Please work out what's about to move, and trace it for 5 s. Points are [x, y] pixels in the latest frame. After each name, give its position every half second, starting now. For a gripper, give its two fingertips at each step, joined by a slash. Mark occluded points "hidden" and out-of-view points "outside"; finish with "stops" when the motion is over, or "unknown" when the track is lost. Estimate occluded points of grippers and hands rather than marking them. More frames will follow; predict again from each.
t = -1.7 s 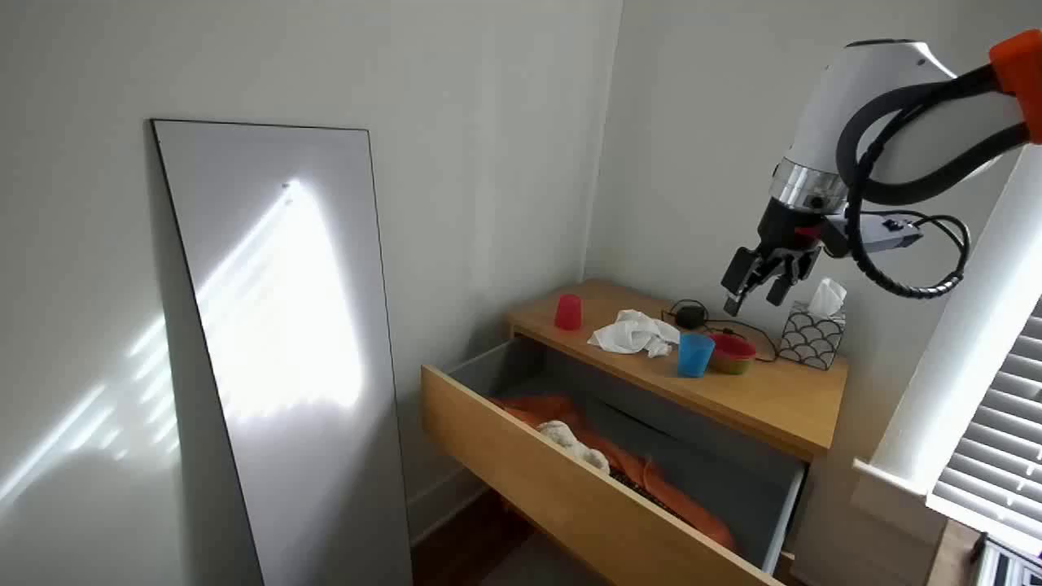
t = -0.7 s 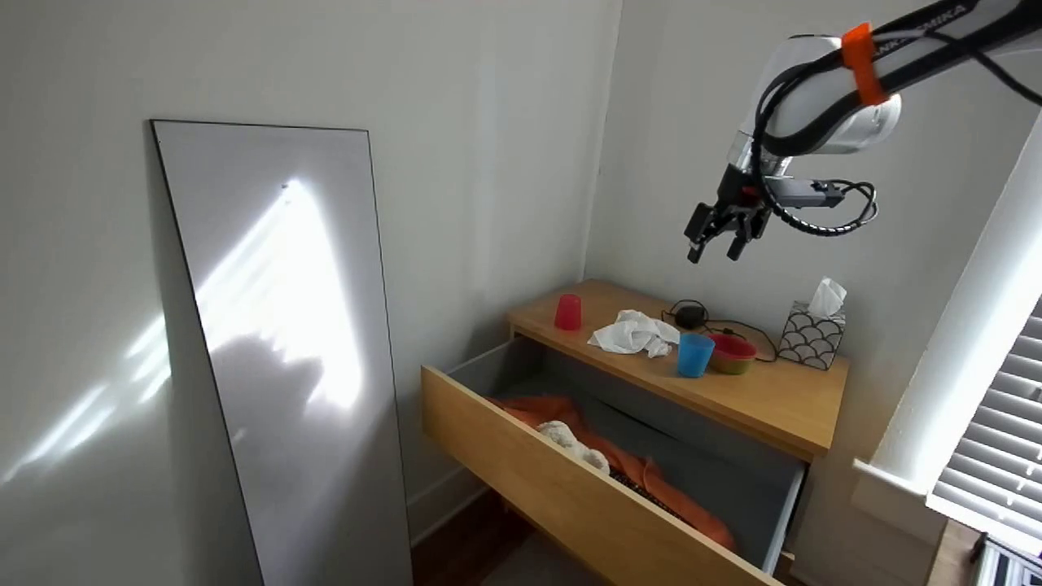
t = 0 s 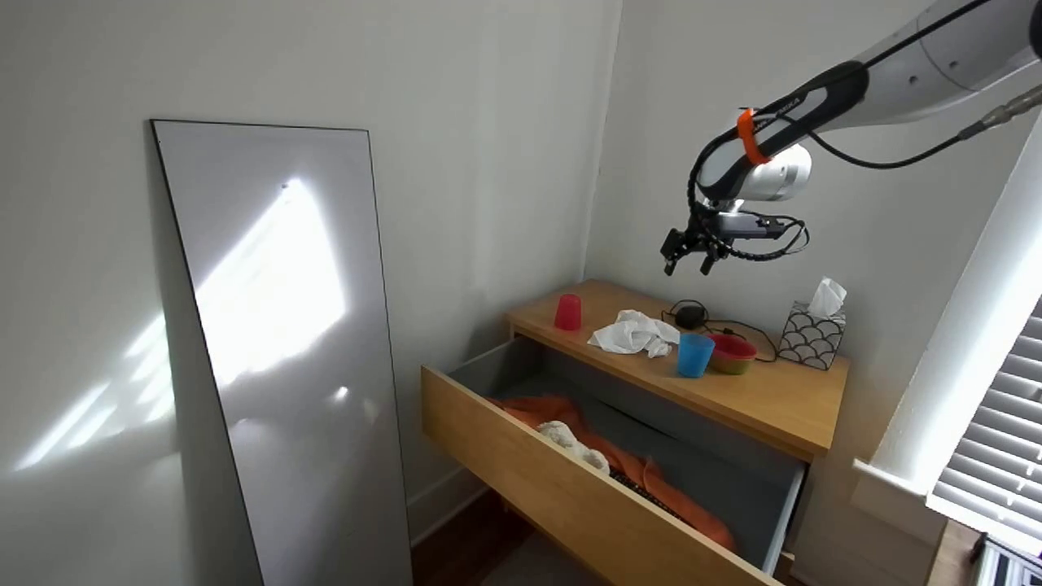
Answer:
white paper tissue: [633, 334] [633, 334] [633, 334] [633, 334] [632, 333] [629, 332] [624, 332] [618, 331] [615, 329] [615, 320] [619, 311]
gripper: [703, 273]/[670, 274] [697, 269]/[664, 270] [695, 294]/[664, 295] [680, 318]/[651, 320] [666, 325]/[640, 328] [657, 335]/[632, 338] [643, 337]/[624, 340] [627, 337]/[621, 338] [626, 334]/[625, 334] [627, 304]/[627, 304] [631, 287]/[631, 287]

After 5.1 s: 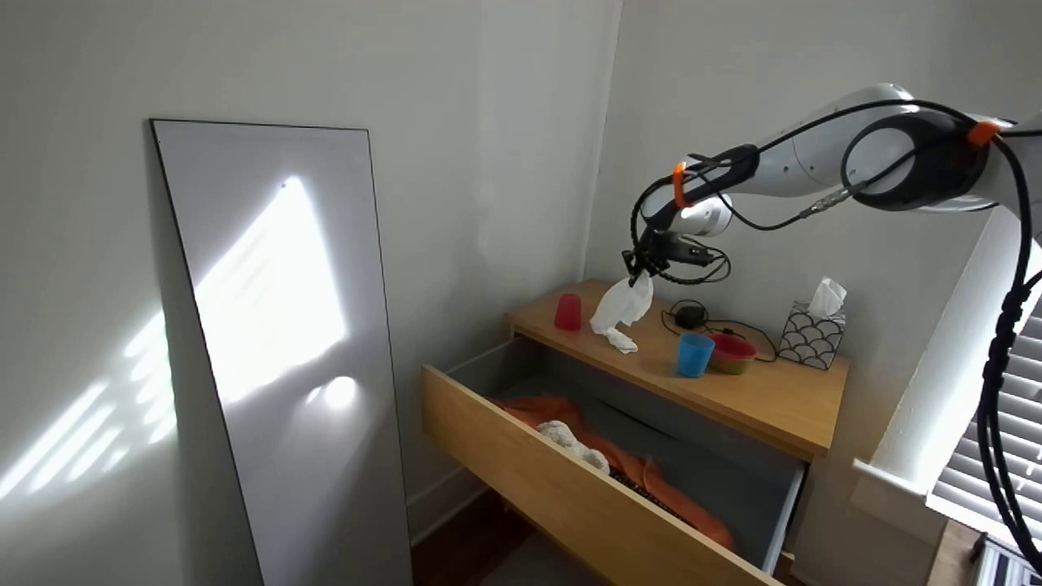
white paper tissue: [620, 309] [610, 308] [608, 321] [614, 334] [613, 337] [611, 338] [611, 337] [610, 338] [609, 337] [608, 327] [625, 309]
gripper: [633, 286]/[632, 286] [619, 283]/[619, 282] [618, 300]/[618, 300] [629, 325]/[629, 325] [626, 335]/[625, 335] [632, 329]/[618, 331] [635, 320]/[612, 326] [633, 328]/[611, 334] [624, 336]/[615, 339] [618, 329]/[617, 329] [640, 307]/[639, 307]

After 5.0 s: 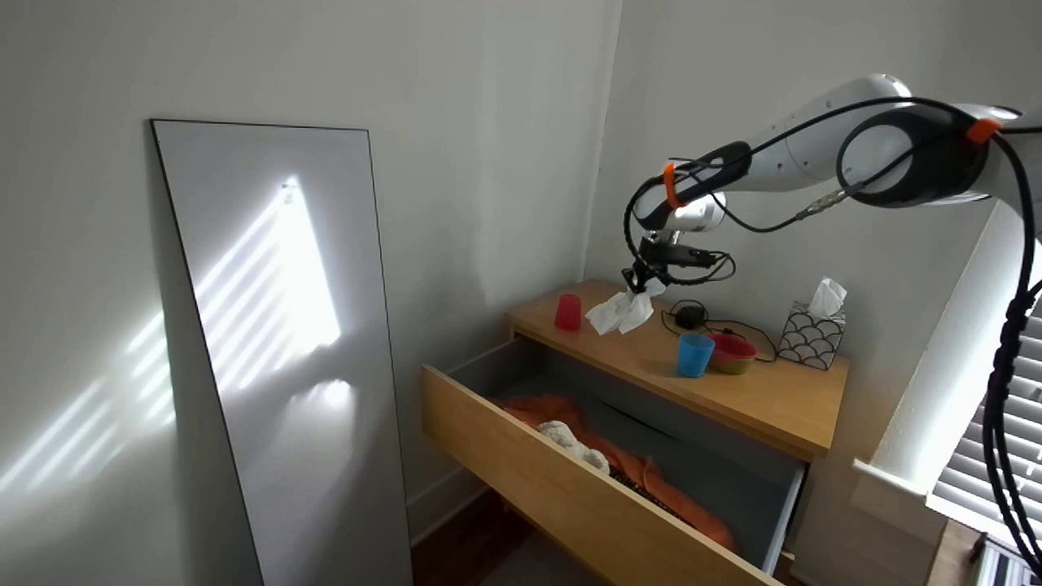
white paper tissue: [625, 309] [668, 302] [693, 312] [691, 328] [686, 336] [683, 338] [681, 337] [679, 337] stops
gripper: [640, 307]/[639, 307] [687, 301]/[685, 301] [715, 315]/[714, 315] [711, 328]/[710, 328] [707, 342]/[706, 342] [704, 346]/[703, 346] [700, 354]/[699, 354] [701, 353]/[692, 353] [694, 350]/[688, 349] [691, 341]/[683, 340] [692, 331]/[683, 330]

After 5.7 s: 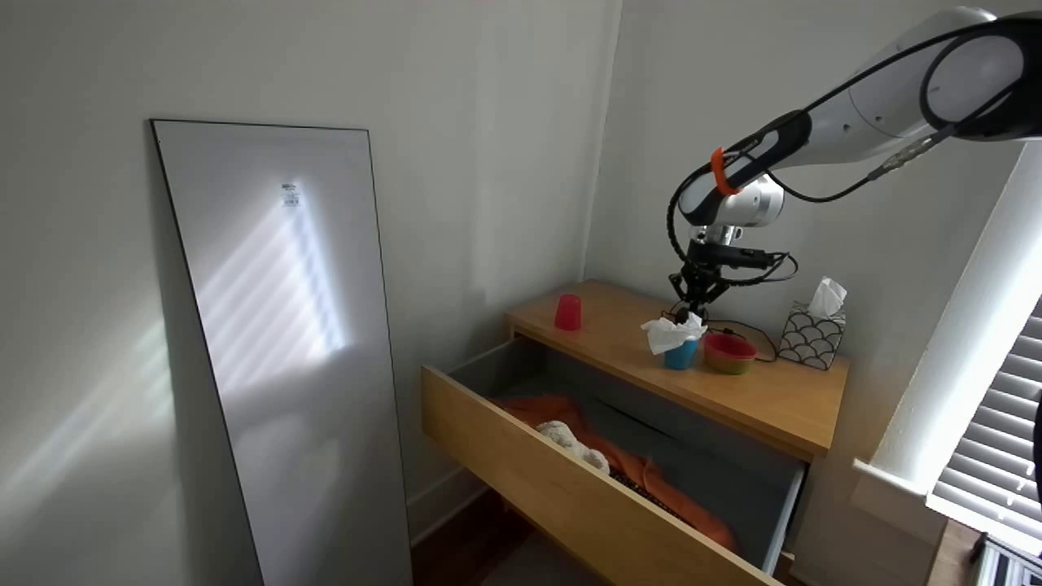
white paper tissue: [672, 334] [672, 334] [670, 333] [669, 329] [670, 326] [660, 327] [655, 326] [651, 333] [644, 344] [643, 334] [643, 328]
blue plastic cup: [679, 348] [679, 348] [679, 348] [679, 347] [678, 346] [673, 345] [668, 343] [666, 345] [663, 348] [660, 341] [658, 339]
gripper: [692, 318]/[689, 317] [690, 319]/[690, 319] [692, 336]/[692, 336] [689, 345]/[688, 345] [687, 349]/[687, 349] [679, 339]/[678, 339] [676, 327]/[675, 327] [677, 317]/[677, 317] [683, 320]/[673, 319] [690, 320]/[666, 319] [681, 315]/[660, 315]

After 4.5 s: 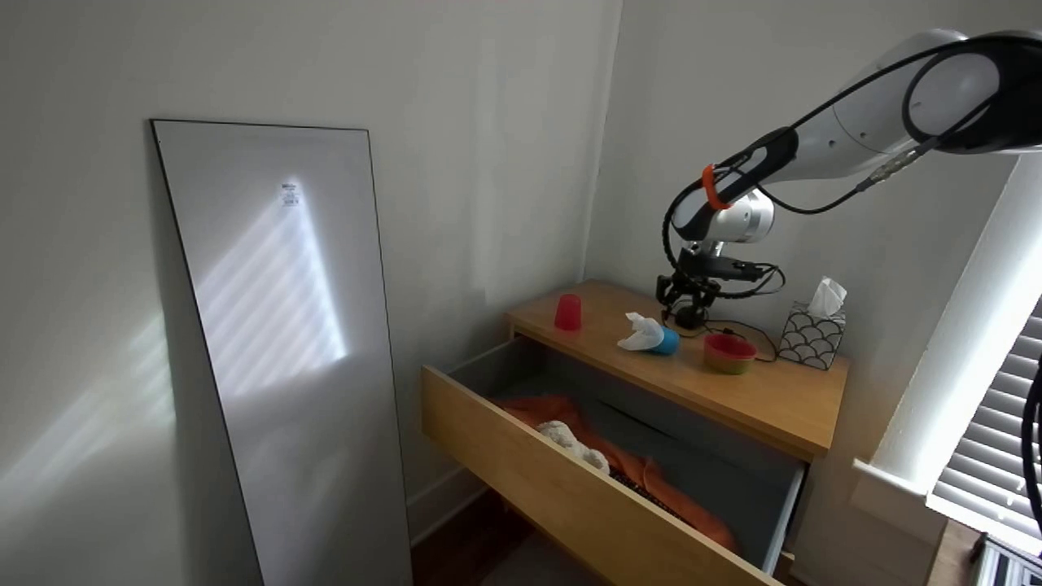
white paper tissue: [643, 334] [643, 328] [643, 329] [643, 330] [644, 330] [645, 330] [642, 328] [640, 322] [640, 312] [639, 306] [646, 305]
blue plastic cup: [659, 340] [658, 339] [658, 339] [658, 339] [660, 339] [662, 340] [657, 342] [651, 340] [647, 330] stops
gripper: [690, 320]/[666, 319] [680, 314]/[659, 314] [671, 311]/[650, 313] [665, 323]/[644, 325] [663, 322]/[641, 324] [662, 324]/[650, 325] [657, 331]/[656, 331] [655, 326]/[654, 326] [650, 301]/[649, 301] [650, 294]/[649, 294] [660, 294]/[659, 293]

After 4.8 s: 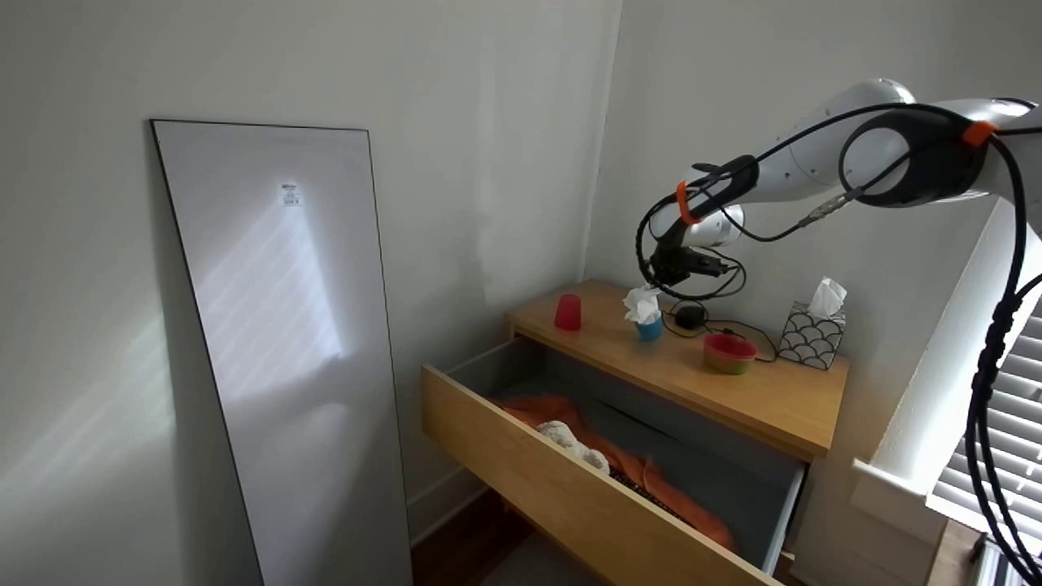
white paper tissue: [641, 306] [654, 304] [655, 306] [656, 308] [656, 309] [663, 315] [670, 317] [675, 319] [678, 321] stops
blue plastic cup: [648, 324] [654, 325] [656, 326] [657, 327] [658, 327] [660, 329] [665, 327] [668, 328] [673, 332] [677, 336] [682, 339]
gripper: [654, 294]/[654, 294] [669, 293]/[668, 293] [670, 288]/[669, 288] [667, 296]/[666, 296] [668, 308]/[667, 308] [670, 318]/[669, 317] [678, 325]/[678, 325] [677, 326]/[676, 326] [673, 329]/[672, 329] [681, 331]/[680, 331] [696, 334]/[696, 334]

